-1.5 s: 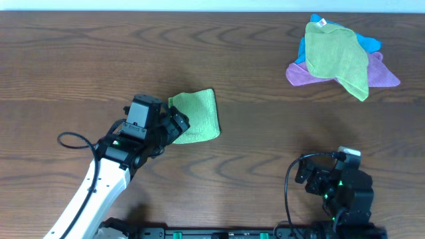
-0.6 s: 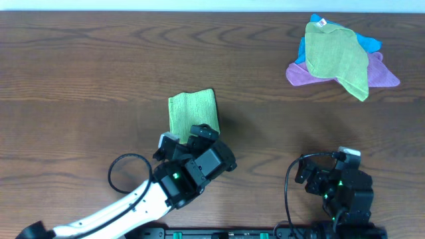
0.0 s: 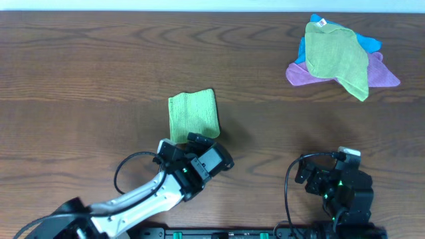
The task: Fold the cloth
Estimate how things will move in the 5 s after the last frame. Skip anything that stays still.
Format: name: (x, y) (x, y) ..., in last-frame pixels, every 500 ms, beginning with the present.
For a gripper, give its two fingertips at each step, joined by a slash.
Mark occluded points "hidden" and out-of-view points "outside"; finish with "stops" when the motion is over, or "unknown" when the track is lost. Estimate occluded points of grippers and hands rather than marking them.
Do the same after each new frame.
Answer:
folded green cloth: (194, 117) (193, 116) (192, 115) (192, 113) (187, 112) (155, 87) (137, 39) (139, 41) (144, 54) (141, 61) (141, 61)
robot's left gripper: (190, 163)/(200, 136) (187, 152)/(193, 125) (189, 141)/(193, 116) (182, 132)/(183, 132) (186, 115)/(186, 114) (149, 82)/(148, 81) (131, 22)/(131, 22) (140, 34)/(140, 33) (139, 60)/(139, 59) (127, 81)/(138, 55) (120, 104)/(129, 76)

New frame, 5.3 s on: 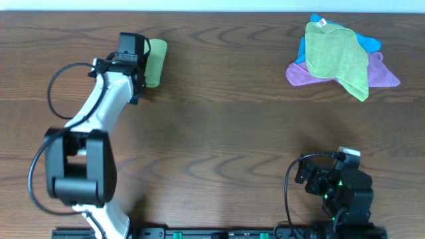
folded green cloth: (141, 61) (141, 61) (141, 61) (143, 57) (130, 41) (131, 46) (133, 52) (133, 56) stops
robot's left gripper: (127, 92)/(134, 64) (124, 80)/(132, 54) (130, 78)/(140, 55) (141, 60)/(142, 60) (121, 26)/(121, 25) (122, 30)/(122, 29) (126, 71)/(133, 48) (122, 90)/(133, 64) (116, 40)/(140, 19) (129, 45)/(143, 23) (130, 57)/(143, 34)

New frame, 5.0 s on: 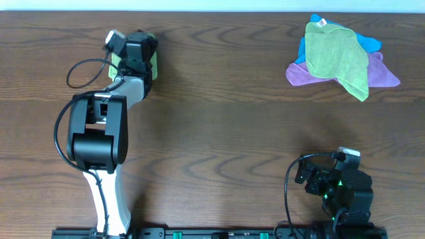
robot's left gripper: (129, 52)/(143, 30) (136, 39)/(154, 22) (146, 50)/(164, 35) (127, 44)/(156, 34) (95, 111)/(134, 110) (112, 169)/(144, 169) (111, 174)/(143, 173) stops

